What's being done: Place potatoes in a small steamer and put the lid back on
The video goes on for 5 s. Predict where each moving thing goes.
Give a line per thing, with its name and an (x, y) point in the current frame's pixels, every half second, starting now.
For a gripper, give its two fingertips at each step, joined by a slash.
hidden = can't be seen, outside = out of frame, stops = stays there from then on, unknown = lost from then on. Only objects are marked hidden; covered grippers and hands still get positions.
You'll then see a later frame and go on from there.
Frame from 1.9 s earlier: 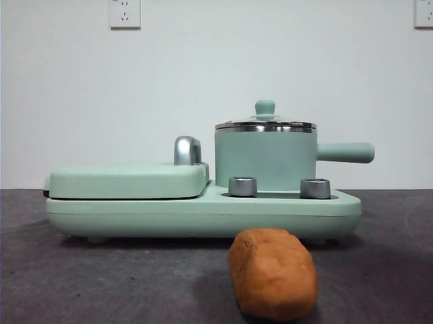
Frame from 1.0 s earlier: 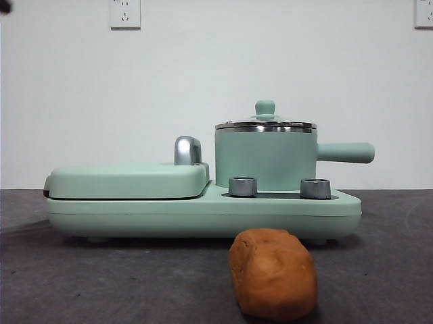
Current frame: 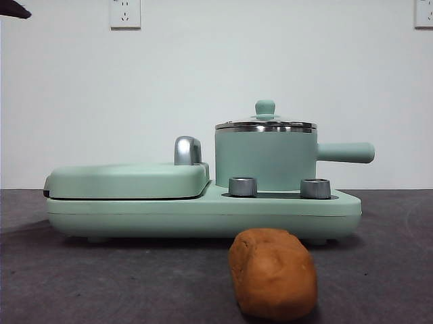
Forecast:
glass lid with green knob: (265, 119) (265, 119) (265, 119) (265, 119) (265, 119) (266, 119) (266, 93) (227, 57) (171, 51) (151, 55) (150, 55)
left gripper: (31, 16)/(51, 0) (98, 17)/(127, 0) (167, 30)/(204, 1) (219, 70)/(260, 43) (242, 107)/(284, 92) (253, 116)/(284, 108) (257, 84)/(278, 81) (219, 45)/(240, 42) (164, 37)/(185, 36) (144, 40)/(165, 40) (143, 40)/(164, 40)
right gripper: outside outside outside outside outside outside outside (321, 12)/(388, 70) (268, 81)/(346, 122) (245, 189)/(335, 204) (201, 266)/(304, 269)

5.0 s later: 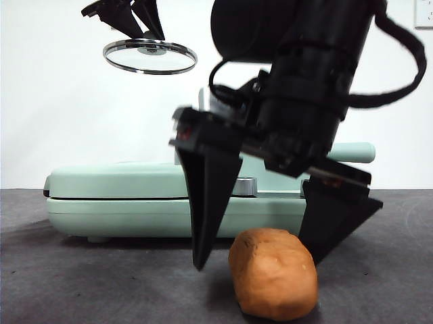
glass lid with green knob: (150, 55) (150, 55) (150, 55) (150, 55) (150, 55) (150, 55) (151, 55) (151, 55) (154, 55) (167, 55) (202, 67)
orange-brown potato: (273, 274) (258, 224) (253, 134) (261, 110) hidden hidden hidden hidden hidden hidden hidden
left gripper: (143, 40)/(164, 40) (143, 40)/(164, 40) (143, 40)/(164, 40) (143, 40)/(164, 40) (143, 40)/(164, 40) (144, 40)/(165, 40) (144, 40)/(165, 41) (144, 40)/(165, 41) (147, 39)/(168, 40) (160, 38)/(181, 40) (194, 50)/(215, 51)
right gripper: (199, 269)/(303, 271) (215, 227)/(285, 216) (229, 137)/(274, 132) (244, 111)/(277, 112) (247, 128)/(282, 131) (244, 119)/(285, 130) (248, 83)/(288, 100) (270, 47)/(313, 65) (334, 48)/(382, 70) (391, 66)/(429, 89) (406, 51)/(432, 75)

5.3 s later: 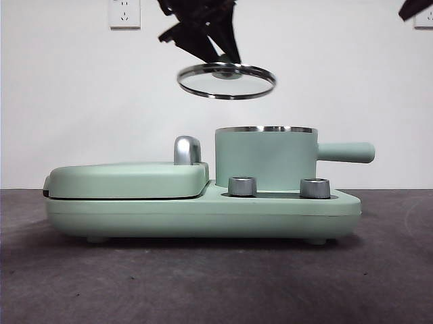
glass lid with green knob: (227, 79) (259, 112) (271, 109) (269, 116) (264, 115) (267, 116) stops
left gripper: (219, 63)/(240, 64) (251, 100)/(272, 100) (262, 100)/(283, 97) (260, 109)/(281, 106) (254, 108)/(275, 105) (257, 110)/(278, 106) (257, 114)/(281, 109) (248, 101)/(275, 85) outside outside (52, 45)/(66, 26)
right gripper: (402, 18)/(432, 44) (401, 4)/(432, 30) (401, 4)/(432, 30) (401, 4)/(432, 30) (401, 4)/(432, 30) (401, 4)/(432, 30) (401, 4)/(432, 30) (401, 4)/(432, 30) (408, 2)/(430, 30) (416, 0)/(427, 30) (406, 2)/(413, 14)

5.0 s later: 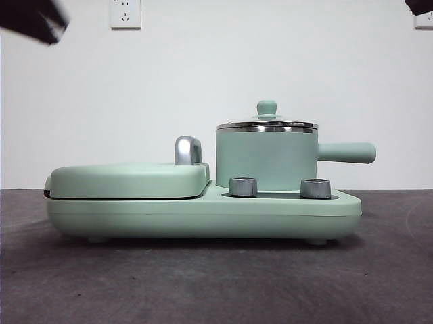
left gripper: (53, 45)/(67, 26) (36, 47)/(45, 36) (39, 44)/(47, 32) outside outside outside outside outside outside outside outside
right gripper: (406, 2)/(413, 14) (407, 3)/(414, 14) (407, 3)/(414, 14) (407, 3)/(414, 14) (407, 3)/(414, 14) (407, 3)/(414, 14) (414, 4)/(421, 14) (421, 5)/(428, 16) outside outside outside

